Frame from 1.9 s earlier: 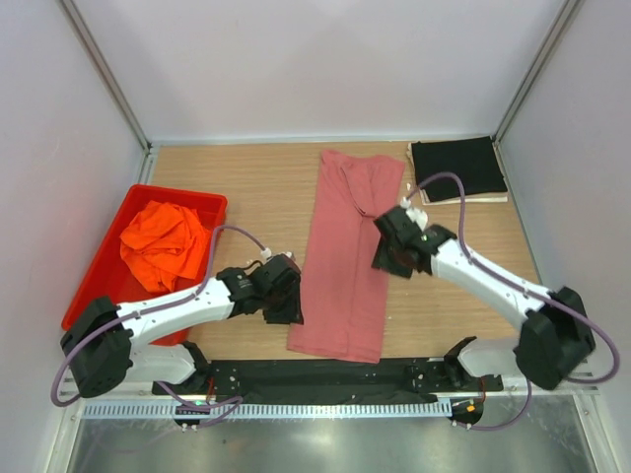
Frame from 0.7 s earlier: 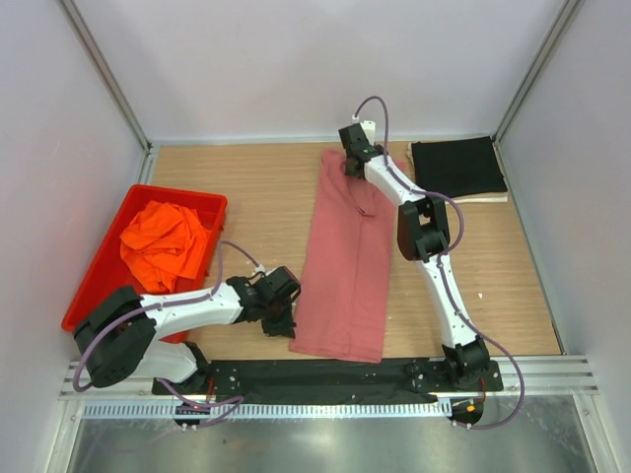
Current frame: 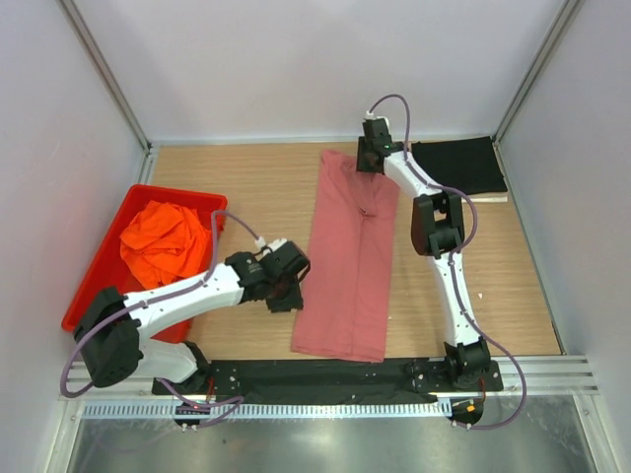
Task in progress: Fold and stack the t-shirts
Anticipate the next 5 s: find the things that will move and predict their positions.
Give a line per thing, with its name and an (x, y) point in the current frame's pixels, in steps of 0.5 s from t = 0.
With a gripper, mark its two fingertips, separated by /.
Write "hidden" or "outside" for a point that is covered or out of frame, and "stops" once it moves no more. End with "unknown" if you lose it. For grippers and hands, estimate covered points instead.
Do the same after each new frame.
robot's left gripper: (292, 308)/(301, 306) (281, 278)/(289, 276) (286, 277)/(294, 276) (300, 282)/(306, 281) (301, 281)/(307, 280) (302, 281)/(307, 280) (304, 280)/(309, 279) stops
robot's right gripper: (360, 166)/(370, 167) (358, 164)/(368, 164) (359, 165)/(368, 165) (360, 165)/(368, 165) (361, 167)/(369, 167) (369, 167)/(369, 167) (373, 166)/(373, 166) (377, 163)/(377, 163) (383, 167)/(383, 167) (388, 169)/(388, 169) (386, 168)/(390, 169)

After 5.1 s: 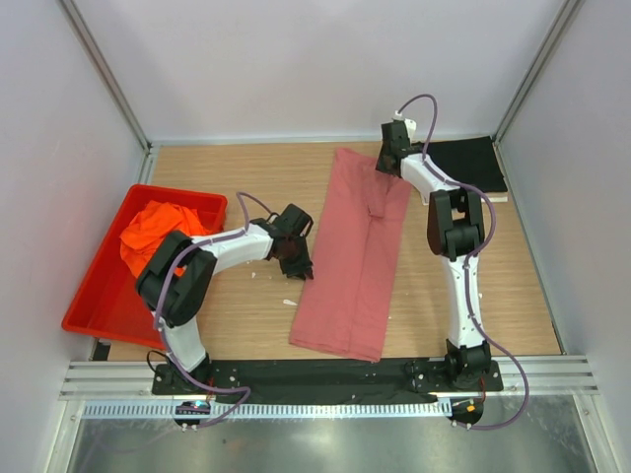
robot's left gripper: (306, 279)/(311, 277) (305, 278)/(310, 276) (303, 278)/(307, 275) (276, 283)/(284, 279) (285, 300)/(298, 295) (304, 311)/(317, 307) (309, 326)/(320, 325) (306, 334)/(314, 332) (306, 335)/(308, 334) (301, 337)/(311, 335) (310, 339)/(310, 339)
robot's right gripper: (382, 166)/(390, 168) (383, 158)/(394, 161) (380, 161)/(391, 164) (366, 150)/(378, 154) (360, 150)/(375, 155) (375, 163)/(394, 170) (386, 285)/(404, 294) (390, 327)/(405, 335) (388, 333)/(397, 339) (397, 338)/(397, 338) (399, 337)/(399, 337)

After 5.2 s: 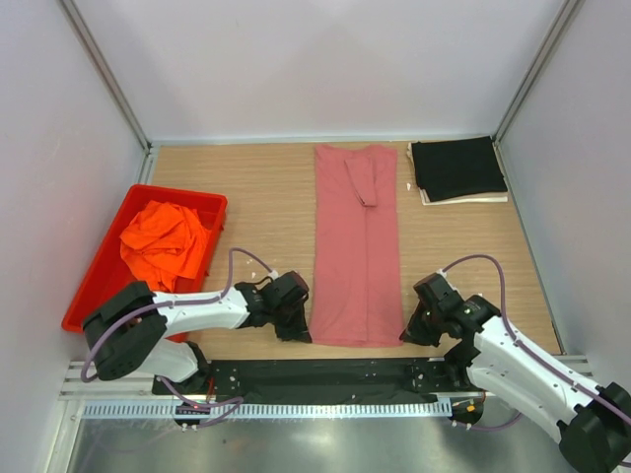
pink t-shirt: (356, 246) (356, 246) (357, 239) (357, 222) (357, 211) (356, 207) (357, 204) (358, 202) (359, 201) (359, 201) (360, 209)
robot's left gripper: (310, 339)/(310, 339) (310, 339)/(310, 339) (316, 317)/(316, 317) (319, 266)/(319, 266) (320, 224)/(320, 224) (318, 208)/(318, 208) (321, 199)/(321, 199) (322, 201)/(322, 201) (302, 196)/(312, 191) (315, 250)/(325, 247) (321, 250)/(321, 250)
robot's right gripper: (402, 338)/(402, 338) (403, 333)/(403, 333) (399, 310)/(399, 310) (391, 251)/(391, 251) (391, 218)/(391, 218) (394, 204)/(394, 204) (396, 200)/(396, 200) (396, 194)/(396, 194) (397, 186)/(410, 192) (395, 235)/(406, 240) (404, 256)/(404, 256)

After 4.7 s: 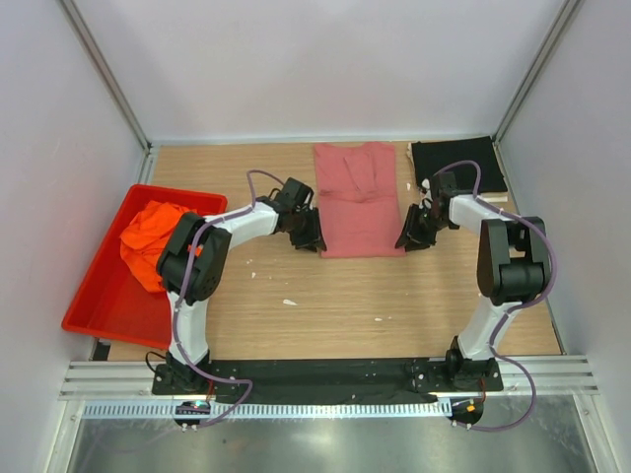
pink t-shirt: (359, 201) (361, 215) (356, 237) stops
robot's left gripper: (319, 249)/(325, 248) (317, 264)/(317, 264) (305, 288)/(305, 288) (295, 288)/(298, 286) (322, 246)/(325, 245) (320, 239)/(323, 238) (310, 240)/(323, 236) (299, 305)/(313, 300) (311, 301)/(324, 294) stops
robot's right gripper: (397, 246)/(404, 249) (408, 266)/(408, 266) (402, 299)/(402, 299) (406, 301)/(412, 305) (400, 243)/(404, 245) (395, 235)/(399, 237) (400, 237)/(412, 244) (397, 299)/(410, 309) (398, 303)/(409, 312) (400, 300)/(411, 309) (405, 303)/(407, 304)

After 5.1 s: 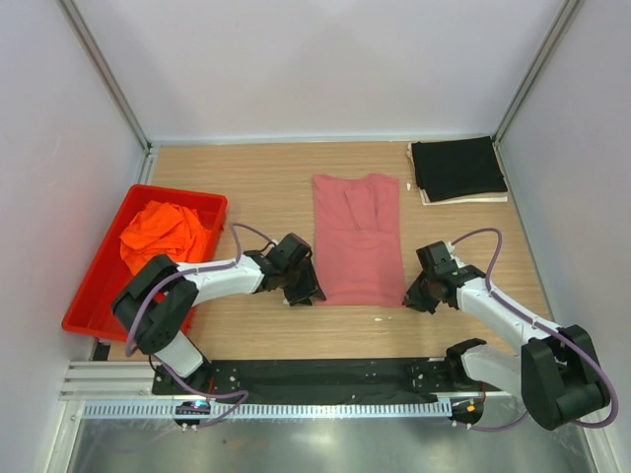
pink t-shirt: (358, 240) (358, 241) (358, 243) (358, 245) (358, 235) (359, 219) (358, 209) (356, 201) stops
robot's left gripper: (313, 302)/(324, 297) (316, 306)/(325, 302) (319, 305)/(319, 305) (318, 305)/(318, 305) (322, 283)/(322, 283) (318, 213)/(318, 213) (318, 172)/(318, 172) (310, 168)/(319, 161) (302, 195)/(310, 190) (319, 205)/(328, 203) (319, 224)/(327, 222)
robot's right gripper: (405, 303)/(406, 304) (405, 303)/(405, 303) (406, 302)/(406, 302) (409, 303)/(409, 303) (411, 277)/(411, 277) (409, 206)/(409, 206) (401, 164)/(401, 164) (388, 154)/(392, 157) (388, 171)/(402, 176) (385, 212)/(393, 215) (387, 225)/(394, 227)

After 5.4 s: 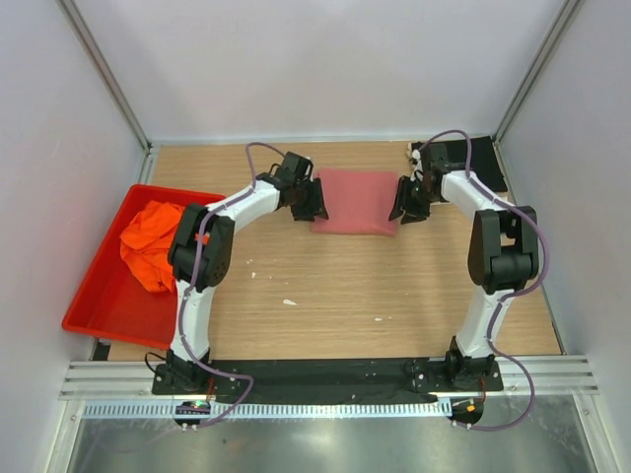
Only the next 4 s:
pink t-shirt: (356, 201) (356, 201) (355, 202) (354, 204) (350, 222) (348, 227) stops
robot's left gripper: (316, 219)/(327, 217) (310, 226)/(322, 223) (315, 230)/(315, 230) (311, 229)/(311, 229) (303, 244)/(303, 244) (286, 242)/(295, 241) (305, 235)/(314, 233) (301, 241)/(310, 240) (301, 242)/(310, 240)
robot's right gripper: (390, 219)/(400, 222) (388, 227)/(400, 229) (392, 230)/(392, 230) (394, 236)/(394, 236) (393, 252)/(393, 252) (390, 244)/(406, 249) (383, 209)/(402, 213) (380, 212)/(398, 213) (381, 213)/(390, 214)

